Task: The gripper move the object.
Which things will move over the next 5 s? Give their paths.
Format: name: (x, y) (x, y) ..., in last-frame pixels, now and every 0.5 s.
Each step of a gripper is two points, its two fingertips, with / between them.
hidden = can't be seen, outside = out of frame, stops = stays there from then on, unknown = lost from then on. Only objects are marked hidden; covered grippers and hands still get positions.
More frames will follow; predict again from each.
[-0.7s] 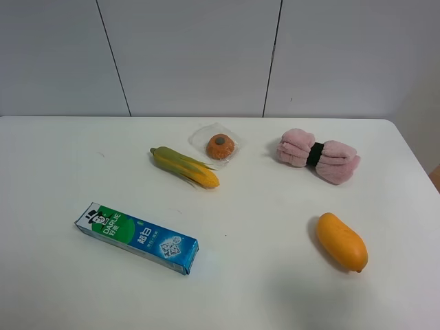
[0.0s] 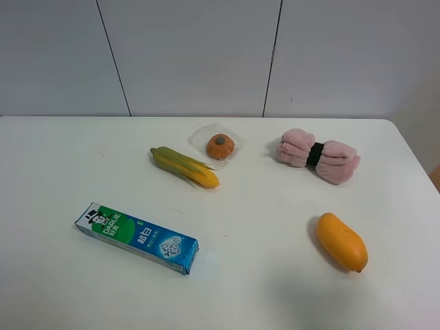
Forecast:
pink rolled towel with black band: (318, 156) (318, 156) (318, 156) (318, 156) (318, 156) (318, 156) (318, 154) (321, 142) (296, 151) (251, 176) (222, 191)
black robot gripper: outside outside outside outside outside (324, 165)/(328, 153) (321, 173)/(326, 160) (325, 159)/(330, 147) (305, 167)/(310, 155) (265, 193)/(270, 180) (238, 208)/(244, 195)

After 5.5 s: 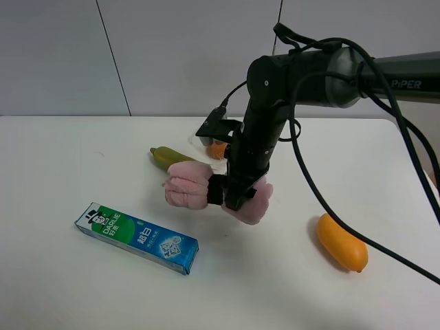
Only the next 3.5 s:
pink rolled towel with black band: (217, 191) (224, 217) stops
black robot gripper: (232, 209)/(239, 195) (221, 212)/(226, 201) (237, 140)/(227, 132) outside outside outside outside outside

